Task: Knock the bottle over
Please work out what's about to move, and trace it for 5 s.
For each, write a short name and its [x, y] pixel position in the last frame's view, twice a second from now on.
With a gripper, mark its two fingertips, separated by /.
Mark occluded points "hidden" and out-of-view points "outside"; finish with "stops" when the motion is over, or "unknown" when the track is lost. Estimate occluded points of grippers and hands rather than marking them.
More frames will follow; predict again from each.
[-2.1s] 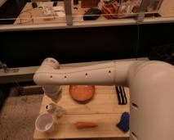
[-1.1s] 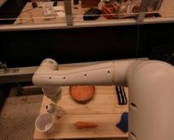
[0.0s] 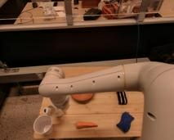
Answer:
clear plastic bottle: [54, 111] [52, 111] [51, 110] [50, 109] [49, 108] [48, 107] [48, 107] [50, 107] stops
robot's right gripper: [63, 112]/[62, 111] [65, 117]/[64, 116] [64, 120]/[63, 119] [61, 122]/[61, 121] [59, 121]/[58, 120] [48, 109]/[47, 108] [49, 108]/[48, 107] [53, 106]/[52, 105] [56, 105]/[55, 104] stops

